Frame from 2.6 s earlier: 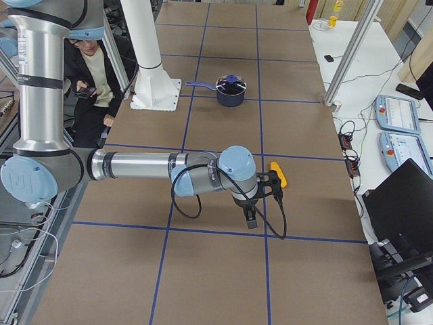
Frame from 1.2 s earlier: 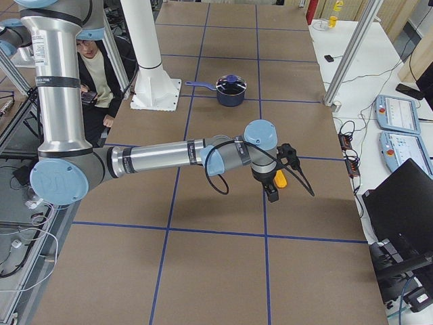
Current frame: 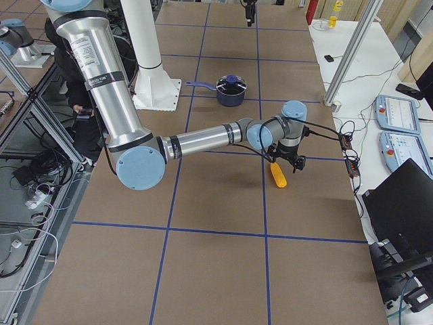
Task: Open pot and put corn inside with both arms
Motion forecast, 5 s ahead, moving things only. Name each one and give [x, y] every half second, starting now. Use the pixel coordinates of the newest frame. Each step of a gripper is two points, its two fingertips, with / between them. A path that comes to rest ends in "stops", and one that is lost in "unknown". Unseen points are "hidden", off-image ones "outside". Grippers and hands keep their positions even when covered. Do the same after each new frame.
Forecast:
yellow corn cob: [278, 174] [278, 174] [278, 174] [278, 174] [278, 174] [278, 174] [278, 174] [277, 174] [278, 169] [283, 153] [284, 145]
robot's left gripper: [251, 24]/[248, 28] [239, 37]/[235, 42] [235, 46]/[231, 52] [235, 46]/[231, 52] [234, 46]/[231, 52] [234, 46]/[231, 52] [234, 46]/[231, 52] [234, 46]/[231, 52] [234, 46]/[231, 52] [234, 47]/[231, 52] [238, 56]/[235, 63]
robot's right gripper: [275, 162]/[293, 171] [280, 158]/[300, 165] [276, 159]/[294, 165] [272, 162]/[291, 167] [271, 166]/[290, 170] [270, 168]/[288, 171] [270, 169]/[286, 172] [271, 171]/[284, 173] [275, 170]/[283, 171] [288, 148]/[295, 152] [284, 141]/[290, 147]

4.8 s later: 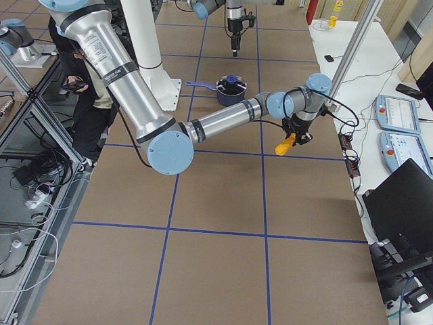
yellow corn cob: [286, 144] [282, 146] [278, 149] [275, 151] [275, 150] [275, 150] [276, 149] [277, 147] [278, 145] [276, 130] [273, 113]
glass lid with blue knob: [231, 84] [231, 84] [231, 84] [231, 84] [231, 84] [231, 84] [232, 82] [232, 79] [233, 75] [236, 67] [241, 58]
robot's left gripper: [236, 51]/[234, 57] [240, 62]/[237, 70] [238, 70]/[235, 78] [232, 74]/[229, 83] [229, 77]/[226, 85] [229, 78]/[226, 85] [229, 79]/[226, 85] [230, 75]/[228, 81] [231, 70]/[228, 76] [235, 60]/[232, 65] [241, 51]/[237, 56]
robot's right gripper: [287, 140]/[294, 145] [279, 146]/[284, 153] [279, 147]/[283, 154] [280, 146]/[284, 153] [280, 145]/[284, 153] [280, 145]/[284, 152] [280, 145]/[284, 153] [281, 145]/[285, 152] [283, 142]/[286, 149] [282, 125]/[285, 132] [277, 111]/[279, 117]

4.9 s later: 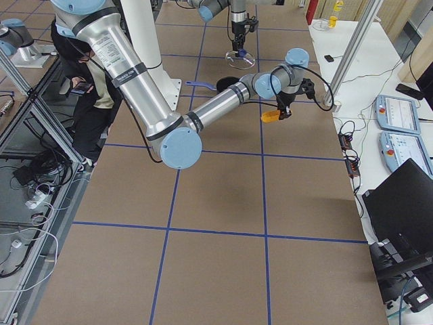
yellow corn cob: [274, 116] [266, 100] [259, 88] [251, 83] [244, 78] [241, 80] [239, 83] [237, 86] [235, 88] [233, 90] [232, 90]
glass lid with blue knob: [240, 59] [244, 51] [247, 47] [248, 46] [250, 45] [250, 45] [250, 45] [250, 45] [250, 45] [250, 45] hidden
robot's left gripper: [240, 53]/[236, 57] [245, 45]/[241, 50] [248, 39]/[244, 43] [250, 39]/[246, 43] [250, 36]/[246, 38] [250, 36]/[246, 39] [250, 36]/[246, 39] [251, 36]/[246, 39] [251, 36]/[246, 39] stops
robot's right gripper: [278, 112]/[280, 119] [270, 98]/[271, 104] [261, 84]/[261, 90] [253, 77]/[253, 83] [248, 76]/[247, 81] [245, 77]/[244, 82] [242, 82]/[242, 87] [240, 84]/[240, 90] [239, 85]/[239, 91] [238, 80]/[238, 91] [236, 69]/[235, 82]

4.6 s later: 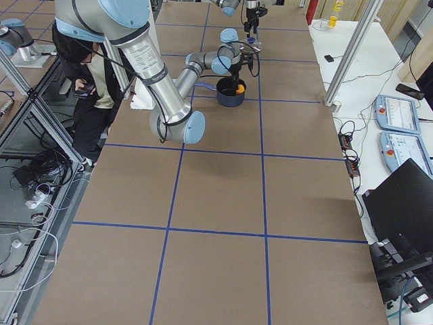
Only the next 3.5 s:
robot's left gripper: [253, 34]/[247, 37] [253, 33]/[247, 37] [257, 24]/[251, 27] [260, 12]/[255, 15] [261, 3]/[256, 6] outside outside outside
robot's right gripper: [237, 77]/[237, 89] [236, 67]/[236, 79] [249, 75]/[250, 89] [256, 109]/[261, 124] [263, 145]/[269, 163] [262, 164]/[267, 186] [260, 172]/[264, 194] [262, 174]/[266, 197]

